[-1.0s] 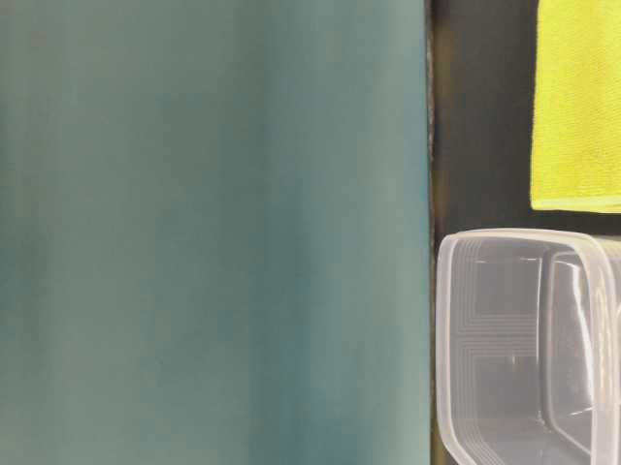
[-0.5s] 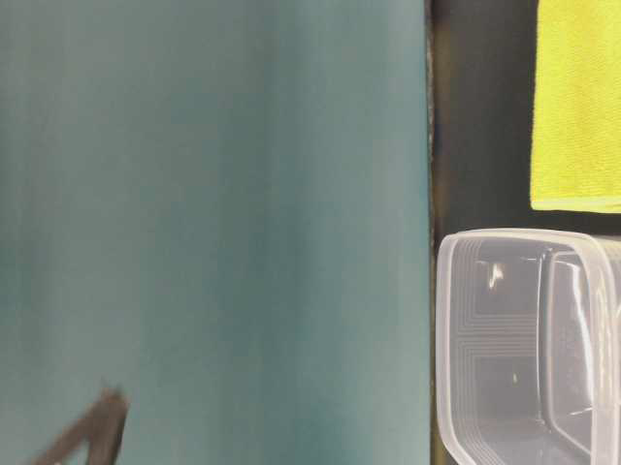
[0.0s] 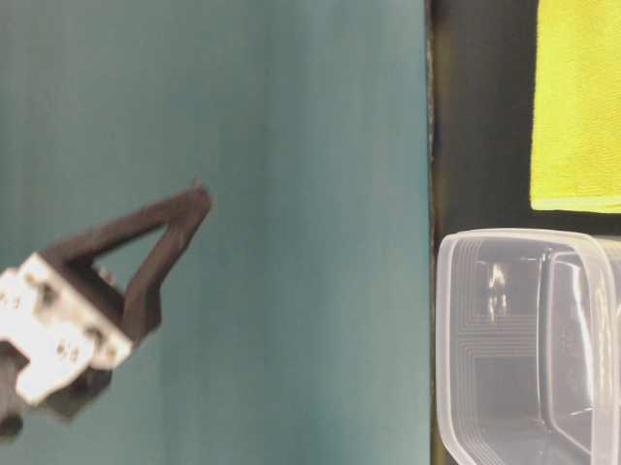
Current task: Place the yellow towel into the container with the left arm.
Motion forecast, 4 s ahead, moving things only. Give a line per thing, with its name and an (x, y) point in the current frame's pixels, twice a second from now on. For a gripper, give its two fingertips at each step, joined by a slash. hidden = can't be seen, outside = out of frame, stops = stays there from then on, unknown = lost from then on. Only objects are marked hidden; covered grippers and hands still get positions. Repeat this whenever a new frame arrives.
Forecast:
yellow towel: (584, 102) (584, 102) (584, 101) (584, 94) (515, 95) (281, 192) (376, 251) (471, 310) (545, 357)
gripper: (210, 196)/(198, 184) (350, 72)/(334, 109) (572, 47)/(564, 59) (617, 38)/(616, 55) (520, 55)/(516, 62) (232, 206)/(225, 208) (275, 269)/(263, 262) (317, 332)/(300, 315) (350, 382)/(329, 357)

